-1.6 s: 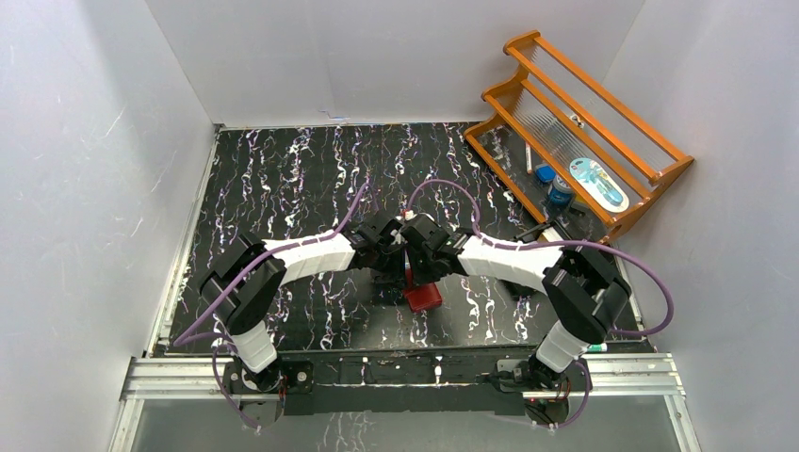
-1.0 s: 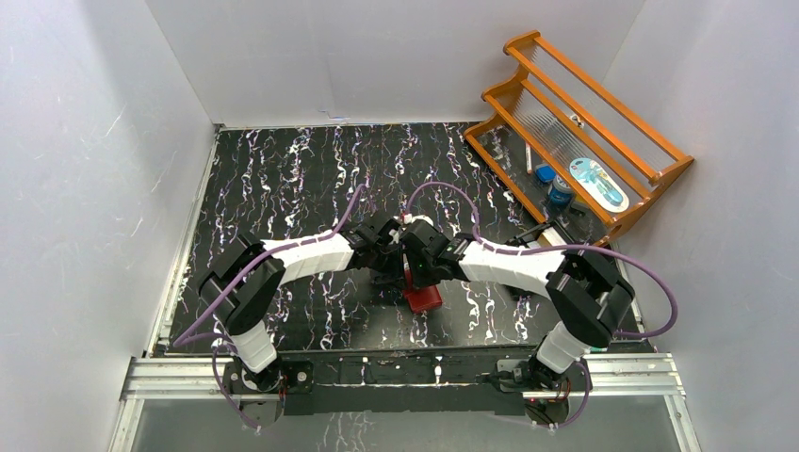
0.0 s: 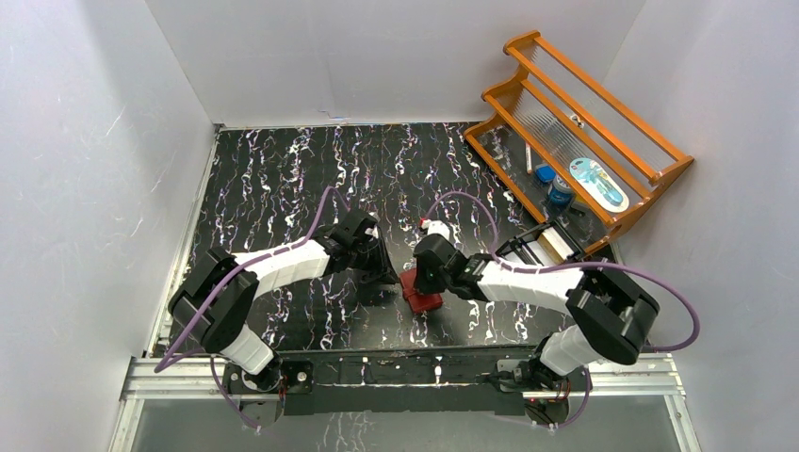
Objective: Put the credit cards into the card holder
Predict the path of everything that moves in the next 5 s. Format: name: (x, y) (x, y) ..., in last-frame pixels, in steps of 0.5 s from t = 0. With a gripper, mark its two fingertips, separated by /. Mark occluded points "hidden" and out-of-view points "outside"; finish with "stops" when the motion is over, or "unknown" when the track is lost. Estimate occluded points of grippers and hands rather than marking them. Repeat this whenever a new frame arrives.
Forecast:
red card holder: (421, 291) (420, 295) (417, 301) (408, 301) (407, 317) (416, 322) (414, 320) (424, 321) stops
robot's left gripper: (394, 281)/(398, 280) (392, 284)/(395, 282) (389, 287)/(392, 286) (387, 282)/(391, 281) (377, 285)/(382, 283) (392, 282)/(398, 280) (387, 294)/(393, 292) (390, 298)/(397, 296) (398, 305)/(403, 304) (405, 312)/(409, 311) (419, 302)/(422, 302)
robot's right gripper: (418, 286)/(418, 286) (421, 292)/(421, 292) (416, 299)/(416, 299) (407, 300)/(407, 300) (409, 317)/(409, 317) (421, 319)/(422, 319) (415, 316)/(415, 316) (428, 315)/(438, 315) (422, 317)/(431, 316) (423, 320)/(432, 318) (432, 309)/(441, 309)

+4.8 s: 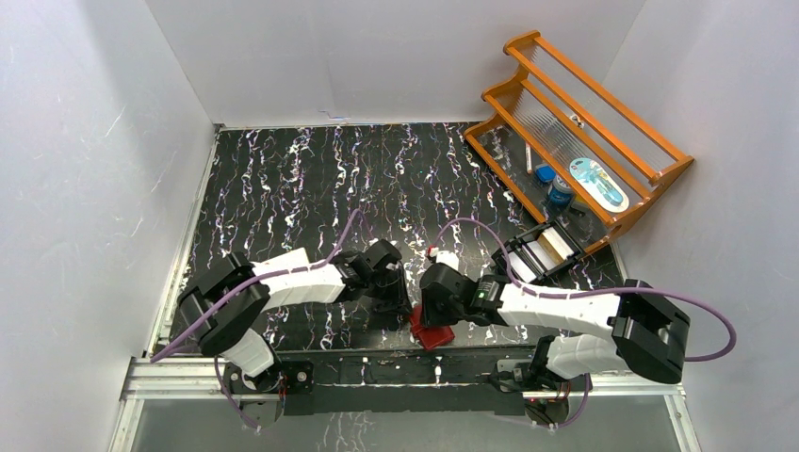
red card holder: (431, 326) (424, 324) (418, 322) stops
robot's left gripper: (408, 311)/(412, 310) (419, 297)/(424, 297) (399, 305)/(405, 304) (389, 314)/(395, 313) (388, 310)/(393, 309) (386, 310)/(391, 309) (385, 312)/(389, 312) (386, 311)/(391, 310) (387, 302)/(394, 301) (402, 299)/(408, 299) (401, 299)/(406, 299)
robot's right gripper: (422, 319)/(430, 318) (439, 304)/(448, 304) (443, 323)/(451, 324) (421, 307)/(427, 308) (407, 301)/(415, 302) (402, 308)/(410, 309) (399, 309)/(405, 310) (403, 309)/(403, 309) (410, 312)/(410, 312) stops

